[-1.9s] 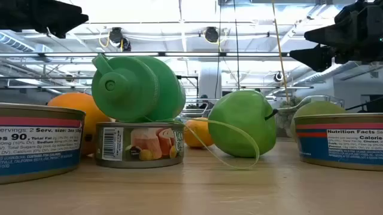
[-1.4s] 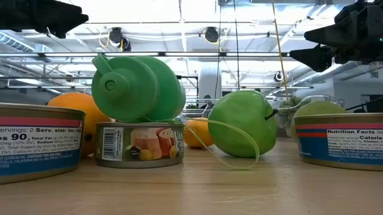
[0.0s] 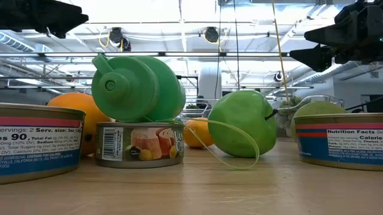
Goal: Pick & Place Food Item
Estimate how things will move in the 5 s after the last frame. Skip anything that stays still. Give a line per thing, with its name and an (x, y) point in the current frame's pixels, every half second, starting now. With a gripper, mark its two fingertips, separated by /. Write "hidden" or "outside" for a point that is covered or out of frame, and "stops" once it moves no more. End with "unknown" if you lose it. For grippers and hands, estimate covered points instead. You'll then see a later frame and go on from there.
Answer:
robot's right gripper: (300, 61)/(288, 73) (300, 60)/(288, 72) (300, 60)/(288, 72) (308, 13)/(291, 43) (305, 12)/(292, 44) outside/(295, 29) outside outside outside outside outside

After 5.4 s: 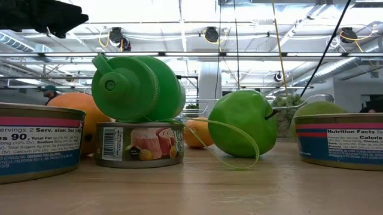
orange water bottle: hidden hidden (366, 57) (314, 30) (264, 18) (243, 29) (249, 35) (260, 39) (256, 71) (256, 90) (258, 100)
robot's right gripper: outside outside outside outside/(335, 14) outside/(293, 7) (256, 18)/(262, 22) outside (270, 28)/(275, 29) (260, 60)/(264, 61) (257, 73)/(261, 73) (262, 87)/(266, 87)

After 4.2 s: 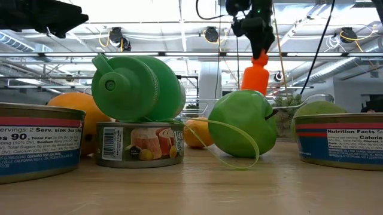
orange water bottle: (254, 84) (257, 94) (259, 104) (262, 110) (264, 109) (261, 110) (263, 124) (276, 126) stops
robot's right gripper: (257, 65)/(261, 66) (256, 77)/(260, 77) (263, 91)/(267, 90) (269, 76)/(274, 75) (283, 87)/(292, 82) (283, 105)/(294, 101) (283, 96)/(295, 92) (289, 116)/(300, 111) (294, 110)/(294, 110) (292, 116)/(293, 116) (288, 105)/(294, 104)

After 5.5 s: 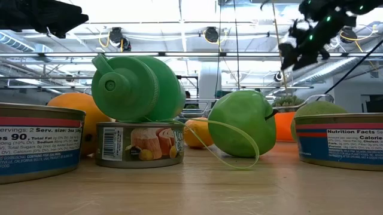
green water bottle: (139, 90) (139, 90) (139, 90) (139, 90) (139, 90) (139, 90) (139, 90) (139, 89) (139, 88) (145, 87) (153, 90)
robot's left gripper: (89, 17)/(82, 9) (89, 17)/(82, 9) (89, 17)/(82, 9) (89, 17)/(82, 9) (88, 8)/outside (100, 16)/outside (142, 22)/outside (141, 31)/outside (139, 80)/(172, 54) (149, 96)/(180, 73) (166, 67)/(190, 38)
robot's right gripper: (281, 68)/(291, 68) outside/(270, 9) outside outside outside/(321, 5) outside/(315, 23) (316, 26)/(299, 50) (316, 25)/(296, 48) (316, 24)/(296, 46) (316, 24)/(296, 46) (315, 27)/(295, 49)

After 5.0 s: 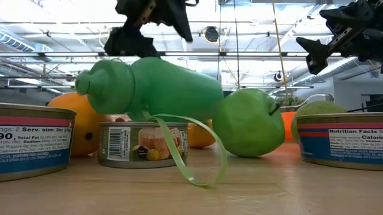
green water bottle: (153, 90) (145, 89) (144, 89) (139, 89) (134, 89) (144, 70) (177, 21) (215, 2) (236, 6) (244, 9) (245, 9)
robot's left gripper: (166, 67)/(190, 38) (103, 5)/outside (75, 63)/(110, 21) (94, 85)/(127, 50) (102, 108)/(136, 74) (104, 118)/(130, 95) (154, 41)/(170, 5) (220, 23)/(227, 8) (236, 37)/(241, 28) (244, 35)/(249, 26) (242, 37)/(248, 26)
robot's right gripper: (315, 27)/(295, 49) (314, 31)/(295, 53) (310, 35)/(293, 57) (309, 38)/(293, 59) (308, 40)/(292, 62) (307, 41)/(292, 63) (307, 37)/(292, 59) (297, 51)/(287, 72) (304, 1)/(284, 22) outside/(252, 19) outside/(222, 11)

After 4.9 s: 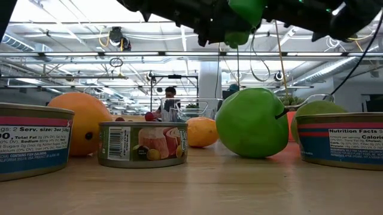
green water bottle: (244, 11) (250, 4) (264, 44) (277, 81) (276, 88) (270, 91) (265, 97) (272, 124) stops
robot's left gripper: (243, 36)/(249, 26) (221, 25)/(227, 9) (186, 17)/(192, 4) (182, 29)/(189, 17) (181, 31)/(189, 18) (181, 32)/(188, 18) (180, 34)/(188, 21) (180, 33)/(188, 20) (181, 32)/(189, 16) stops
robot's right gripper: outside/(224, 9) outside (247, 57)/(251, 61) (262, 94)/(267, 95) (261, 97)/(267, 98) (257, 85)/(264, 88) (272, 94)/(278, 97) (275, 96)/(281, 99) (269, 58)/(268, 72) (305, 24)/(286, 50) (323, 14)/(284, 43)

